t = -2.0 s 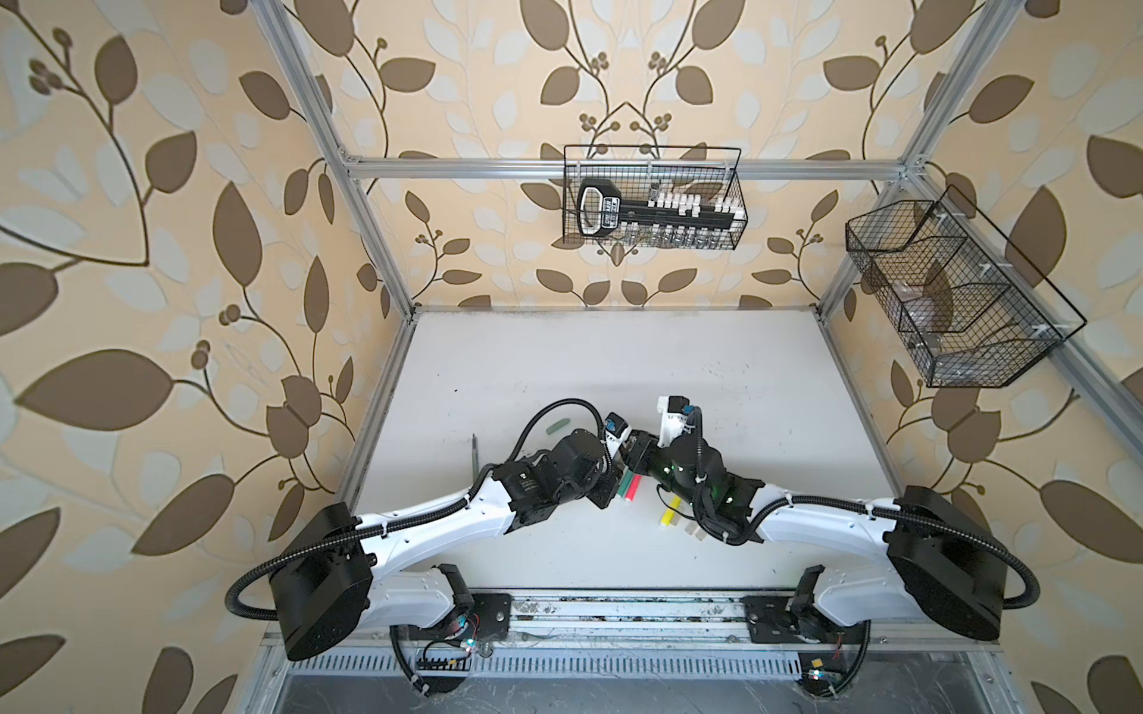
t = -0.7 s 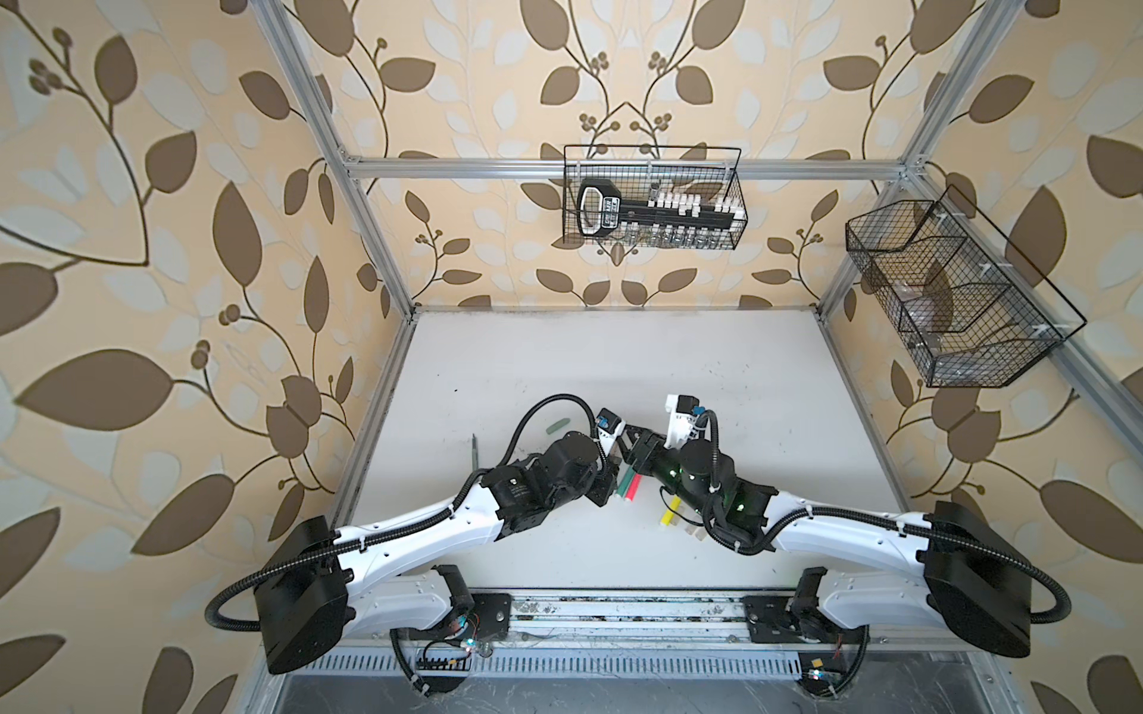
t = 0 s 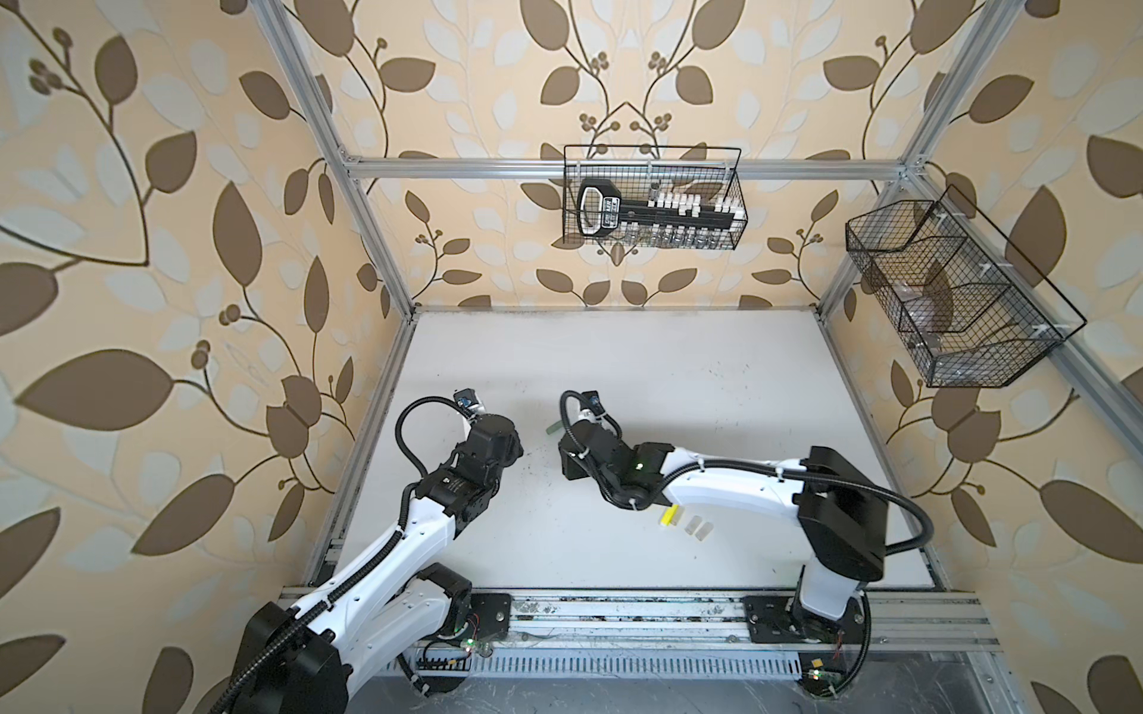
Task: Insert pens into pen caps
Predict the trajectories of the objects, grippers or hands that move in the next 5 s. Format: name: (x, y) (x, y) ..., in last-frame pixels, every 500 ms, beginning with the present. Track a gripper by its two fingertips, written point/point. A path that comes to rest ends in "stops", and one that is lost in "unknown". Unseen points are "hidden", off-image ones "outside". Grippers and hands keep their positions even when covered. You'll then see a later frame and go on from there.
tan pen: hidden hidden hidden hidden (518, 416) (532, 477) (559, 493) (577, 496) (579, 487) stops
robot's left gripper: (494, 428)/(498, 426) (480, 435)/(484, 433) (478, 434)/(482, 432) (484, 432)/(487, 430) (529, 424)/(532, 423) (547, 491)/(550, 490) (575, 510)/(577, 510) (592, 514)/(595, 514) (594, 502)/(596, 502) stops
robot's right gripper: (560, 445)/(585, 441) (553, 462)/(571, 456) (563, 466)/(572, 463) (569, 462)/(574, 460) (589, 458)/(594, 457) (584, 443)/(589, 443) (573, 442)/(577, 443) (580, 427)/(583, 428) (580, 431)/(584, 432) stops

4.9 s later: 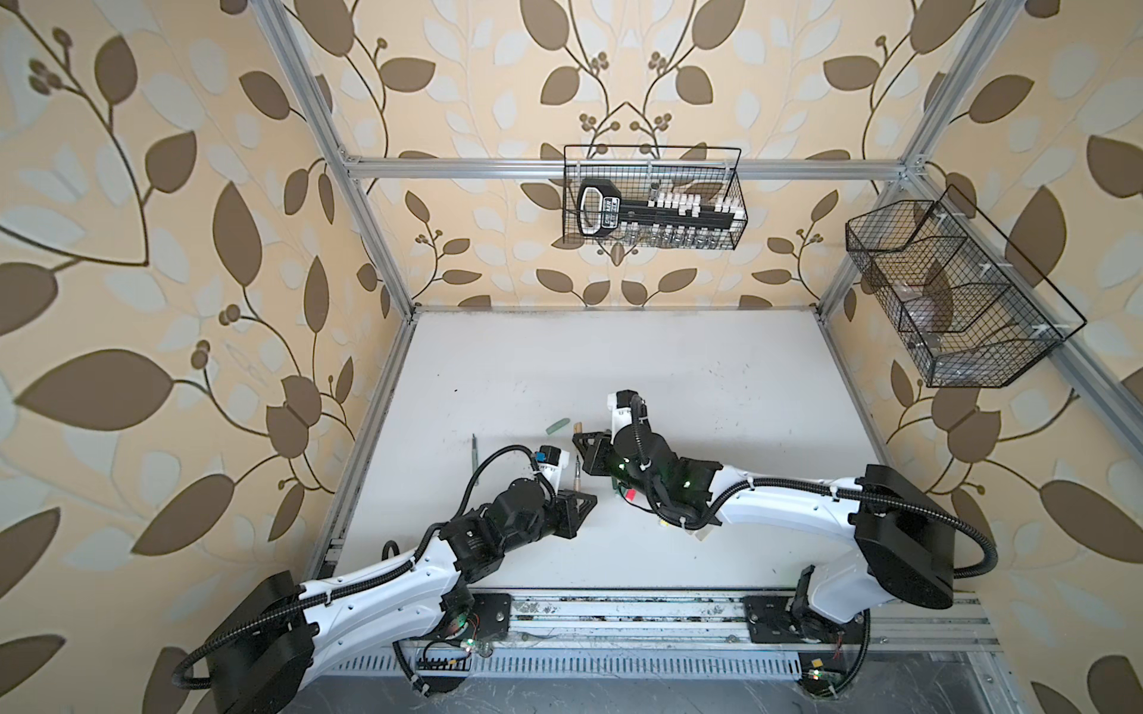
tan pen: (577, 486) (577, 485) (577, 484) (579, 484) (588, 480) (595, 482) (600, 486) (600, 487) (600, 482) (597, 465) (588, 439)
tan pen cap: (577, 434) (577, 443) (577, 452) (582, 457) (590, 454) (598, 457) (604, 463) (604, 464) (606, 459) (606, 443) (593, 413)
robot's left gripper: (592, 499)/(595, 500) (593, 498)/(596, 499) (590, 501)/(593, 501) (594, 495)/(597, 496) (601, 493)/(604, 494) (615, 501)/(617, 502) (618, 502)/(620, 504) (617, 502)/(620, 503) (617, 492)/(620, 494) (603, 467)/(606, 469) (616, 463)/(618, 464)
robot's right gripper: (576, 437)/(580, 438) (572, 443)/(576, 443) (575, 455)/(579, 455) (578, 460)/(583, 460) (619, 440)/(641, 442) (613, 439)/(635, 439) (601, 436)/(620, 437) (596, 445)/(608, 445) (597, 447)/(600, 447) (590, 431)/(594, 431) (603, 422)/(607, 422)

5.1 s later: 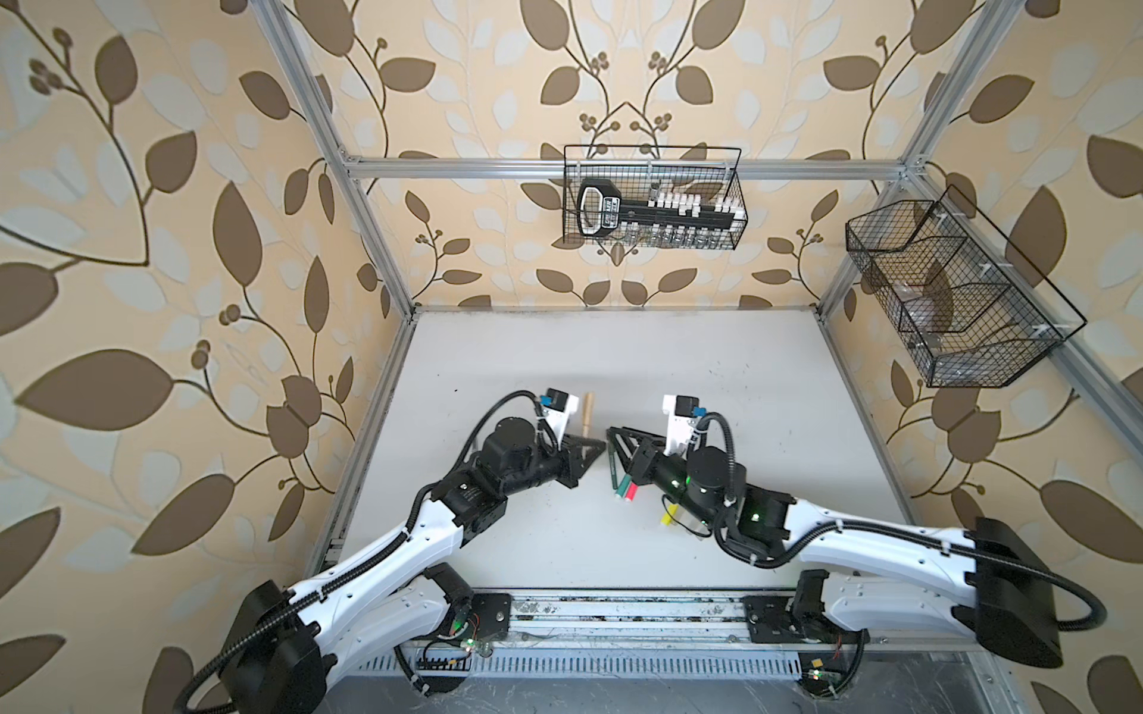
tan pen: (586, 434) (566, 473) hidden hidden (591, 468) (591, 468) (591, 468) (591, 468) (591, 468) (591, 468) hidden
tan pen cap: (589, 407) (566, 450) hidden hidden (589, 444) (589, 444) (589, 444) (589, 444) (589, 444) (589, 444) hidden
light green pen: (475, 461) (475, 461) (475, 461) (475, 461) hidden (475, 461) (475, 461) (480, 457) (525, 457) (570, 457) (616, 469)
robot's left gripper: (601, 444)/(603, 445) (573, 487)/(577, 487) (582, 480)/(585, 480) (594, 464)/(607, 465) (512, 429)/(530, 424) (457, 474)/(473, 463) (472, 468)/(487, 460) (479, 459)/(485, 456) (492, 459)/(495, 458) (566, 450)/(569, 450) (618, 476)/(620, 477)
robot's right gripper: (611, 430)/(622, 430) (745, 404)/(774, 421) (774, 428)/(807, 451) (774, 426)/(806, 448) (769, 423)/(802, 445) (767, 422)/(800, 444) (767, 420)/(801, 442) (768, 419)/(801, 440) (769, 419)/(802, 441) (724, 430)/(744, 441) (642, 469)/(657, 472)

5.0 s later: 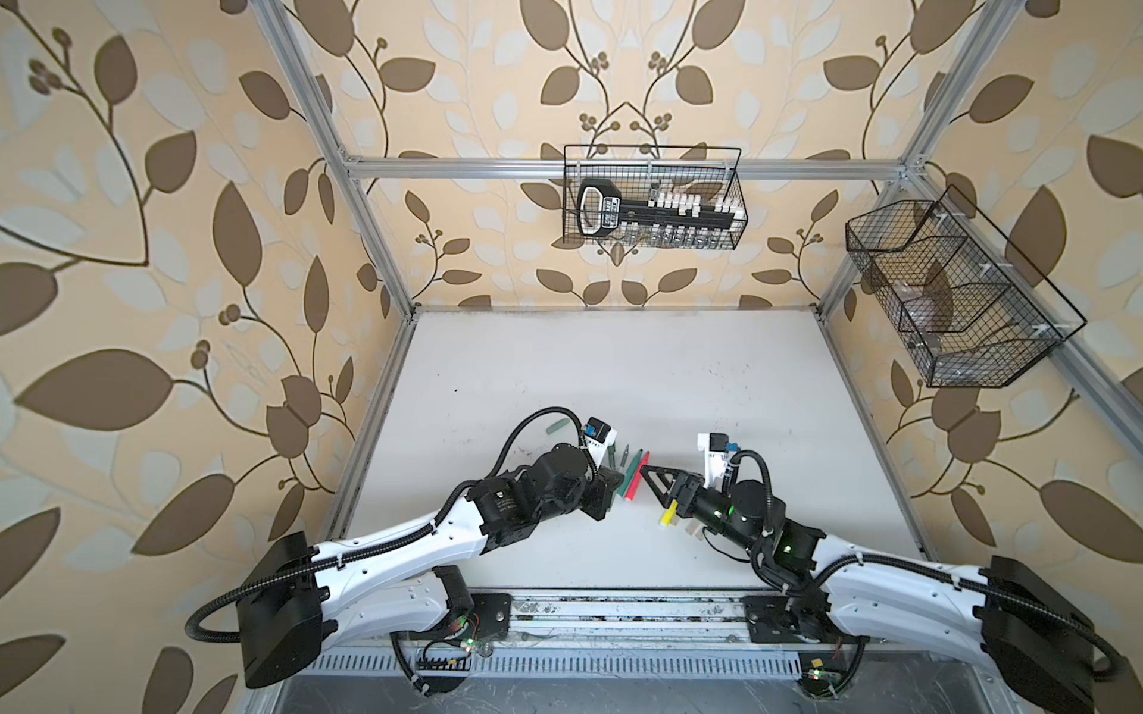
light green pen: (616, 469) (624, 478) (629, 484) (629, 483) (627, 479) (618, 468) (592, 460) (509, 448) (499, 455) (488, 461) (482, 464)
robot's left gripper: (618, 476)/(620, 477) (631, 486)/(633, 488) (636, 491)/(639, 493) (637, 488)/(642, 492) (632, 481)/(634, 483) (624, 474)/(627, 475) (609, 462)/(612, 463) (512, 452)/(515, 452) (488, 468)/(492, 468) stops
robot's right gripper: (642, 469)/(657, 472) (629, 459)/(640, 461) (634, 460)/(637, 460) (639, 457)/(641, 457) (640, 458)/(646, 460) (630, 464)/(636, 465) (620, 463)/(620, 463) (569, 419)/(577, 421) (535, 408)/(557, 410) (546, 409)/(569, 412) (555, 419)/(575, 421)

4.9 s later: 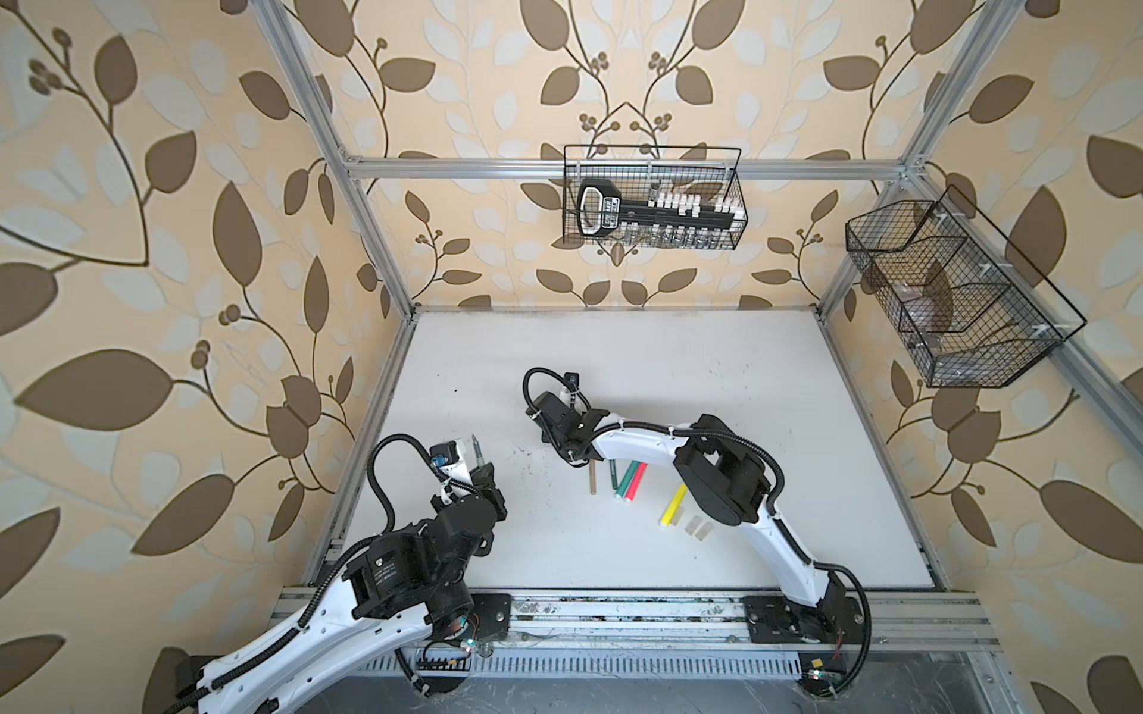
light green pen: (482, 464) (481, 464) (480, 464) (479, 464) (495, 468) (521, 476) (538, 483) (551, 487) (565, 486) stops
robot's left gripper: (486, 468)/(490, 468) (486, 468)/(489, 467) (485, 468)/(489, 467) (484, 468)/(488, 467) (485, 469)/(488, 468) (530, 474)/(534, 475) (538, 490)/(541, 489) (553, 496)/(556, 496) (570, 492)/(573, 492) stops
robot's right gripper: (553, 418)/(573, 420) (563, 434)/(584, 435) stops

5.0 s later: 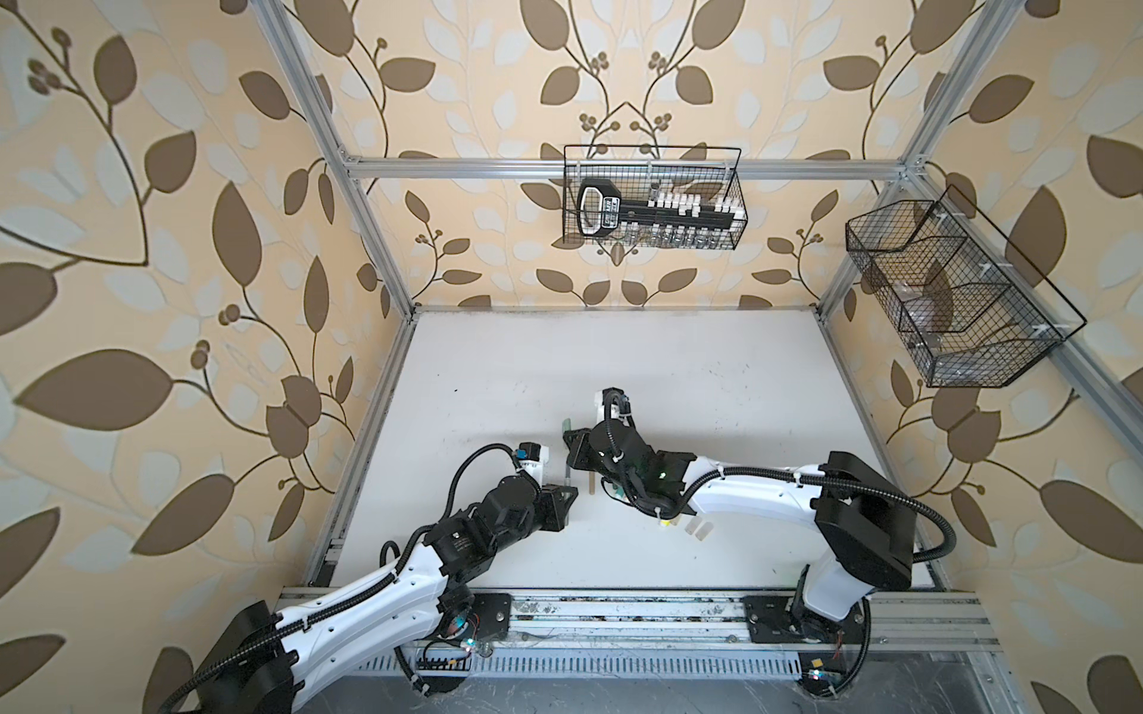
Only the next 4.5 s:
light green pen cap: (568, 430) (566, 437) (565, 443) (569, 449) (564, 457) (564, 457) (577, 450) (582, 453) (587, 458) (595, 456)
robot's right gripper: (567, 434)/(569, 435) (564, 440)/(567, 440) (562, 449)/(565, 449) (565, 455)/(567, 456) (563, 458)/(566, 458) (562, 463)/(568, 463) (587, 434)/(606, 436) (566, 435)/(583, 435) (573, 446)/(576, 446) (579, 448)/(582, 448)

